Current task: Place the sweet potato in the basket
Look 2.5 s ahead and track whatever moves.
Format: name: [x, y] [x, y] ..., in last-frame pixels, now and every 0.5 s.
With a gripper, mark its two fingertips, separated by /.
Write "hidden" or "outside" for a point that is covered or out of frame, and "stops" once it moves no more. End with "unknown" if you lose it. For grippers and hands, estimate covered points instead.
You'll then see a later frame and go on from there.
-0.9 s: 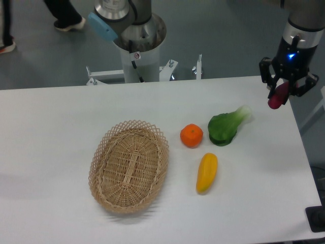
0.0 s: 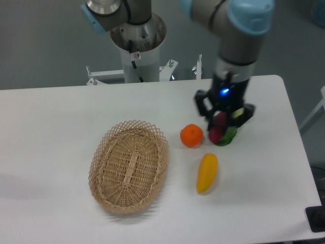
purple sweet potato: [218, 127] [169, 151] [138, 165] [133, 167] [132, 168] [132, 170]
gripper: [223, 132]/[211, 128] [166, 162]/[155, 160] [139, 174]/[129, 172] [136, 174]/[125, 172] [142, 175]/[118, 170] [148, 177]/[120, 173]

